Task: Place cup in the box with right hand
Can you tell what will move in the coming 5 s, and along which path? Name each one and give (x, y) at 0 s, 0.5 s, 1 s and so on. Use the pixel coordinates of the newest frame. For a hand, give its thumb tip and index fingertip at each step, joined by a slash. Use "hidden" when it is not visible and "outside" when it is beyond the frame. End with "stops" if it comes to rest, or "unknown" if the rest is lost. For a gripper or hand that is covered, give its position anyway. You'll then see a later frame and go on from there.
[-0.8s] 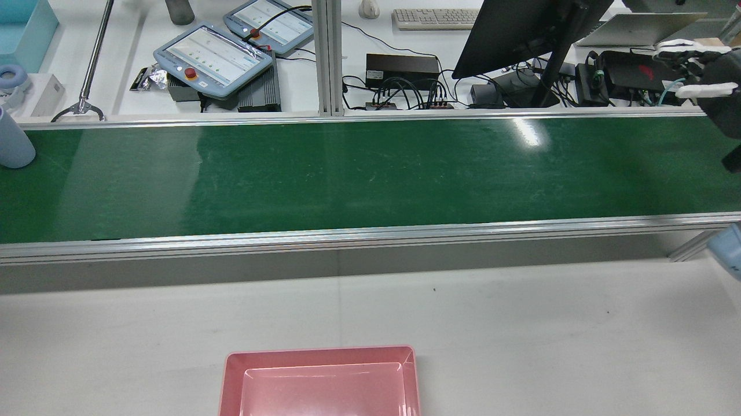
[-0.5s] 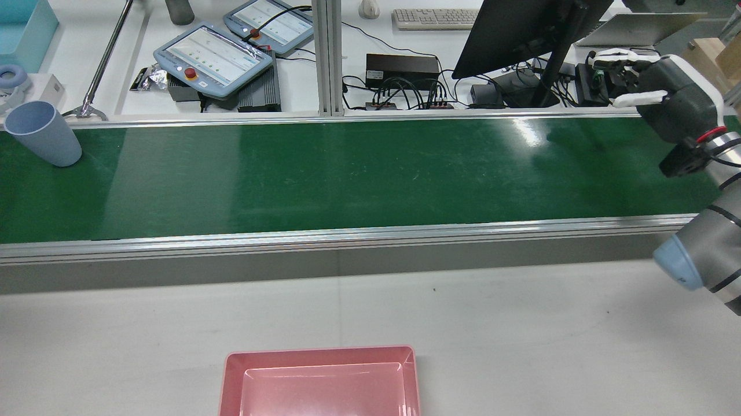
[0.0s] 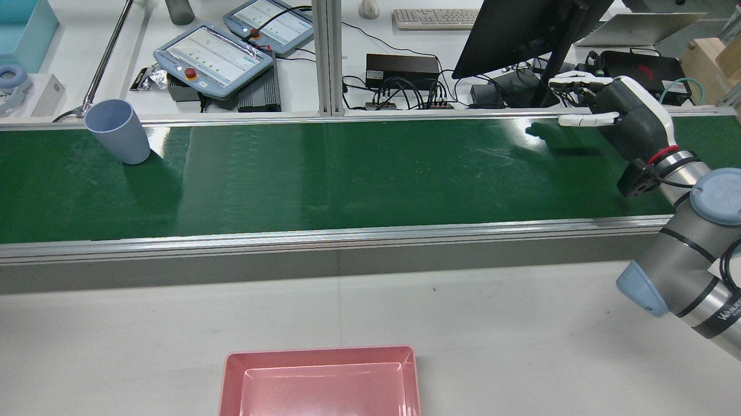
blue plastic cup: (119, 131) (190, 128) (260, 126) (330, 125) (397, 123) (450, 119) (503, 115) (546, 112) (547, 110) (511, 146) (440, 218)
right robot hand: (560, 120)/(550, 81) (551, 125)/(543, 89) (541, 131)/(535, 97) (537, 130)/(531, 98) (534, 128)/(528, 98) (533, 130)/(530, 98) (532, 132)/(532, 97) (531, 134)/(534, 96) (531, 139)/(538, 90) (497, 180)/(501, 122) (429, 256)/(428, 192)

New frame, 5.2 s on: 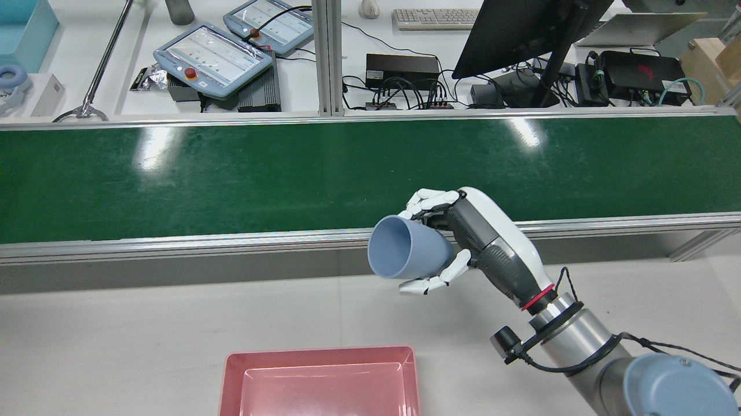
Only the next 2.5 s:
blue plastic cup: (410, 248) (384, 297) (358, 345) (368, 375) (362, 382) (377, 382)
right robot hand: (401, 289)/(396, 222) (386, 336)/(360, 270) (371, 383)/(324, 318) (356, 413)/(303, 340) (399, 357)/(361, 265) (455, 267)/(421, 193)

